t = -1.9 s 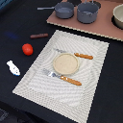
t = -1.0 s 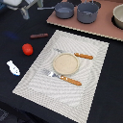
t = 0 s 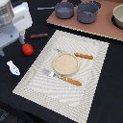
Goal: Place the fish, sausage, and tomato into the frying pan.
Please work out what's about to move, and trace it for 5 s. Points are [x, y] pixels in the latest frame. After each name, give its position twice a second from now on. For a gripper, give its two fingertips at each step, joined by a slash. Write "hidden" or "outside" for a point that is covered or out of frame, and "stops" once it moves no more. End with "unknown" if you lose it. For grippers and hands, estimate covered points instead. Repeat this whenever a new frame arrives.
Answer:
white and blue toy fish: [14, 68] [14, 68] [14, 68] [14, 68] [14, 68] [15, 68] [19, 57] [30, 36] [44, 7] [55, 0] [59, 1]
gripper: [3, 50]/[20, 40] outside/[18, 51] [2, 67]/[18, 58] [4, 72]/[19, 63] [5, 72]/[20, 63] [11, 68]/[16, 65] [13, 59]/[19, 56] [26, 35]/[32, 31] [41, 7]/[45, 4] outside outside

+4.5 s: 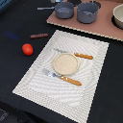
white and blue toy fish: [55, 0] [59, 1] [62, 1] [65, 2] [65, 5] [64, 8] [64, 10] stops
gripper: outside outside outside [66, 2]/outside [65, 4]/outside [64, 5]/outside [57, 7]/outside [49, 17]/[57, 8] [38, 26]/[50, 18] [27, 34]/[43, 28] [21, 45]/[38, 41]

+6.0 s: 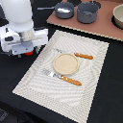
red tomato: [28, 49] [31, 48] [38, 40] [48, 23] [56, 7] [61, 2] [63, 3] [62, 7] [61, 9] stops
gripper: [20, 54]/[36, 50] [26, 51]/[35, 49] [33, 44]/[42, 41] [44, 23]/[53, 19] [53, 9]/[60, 6] [57, 2]/outside [60, 4]/[67, 0] [60, 4]/outside [58, 1]/outside [51, 5]/outside [45, 13]/[56, 6]

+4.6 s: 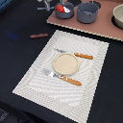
brown sausage: [39, 36] [39, 36] [39, 36] [39, 36] [39, 36] [39, 36] [39, 36] [39, 36] [41, 32] [43, 26] hidden
gripper: [50, 7]/[61, 1] [45, 14]/[55, 7] [44, 20]/[49, 11] [42, 28]/[44, 17] [42, 32]/[43, 22] [42, 36]/[43, 26] [41, 39]/[41, 29] [41, 38]/[40, 31] [41, 37]/[40, 33] [42, 30]/[42, 28] [50, 14]/[49, 12]

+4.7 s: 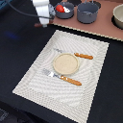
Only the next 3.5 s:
brown sausage: [44, 24] hidden hidden hidden hidden [68, 1] [67, 3] [66, 8]
gripper: [45, 24]/[44, 22] [53, 7]/[52, 5] outside outside outside outside outside [66, 2]/outside

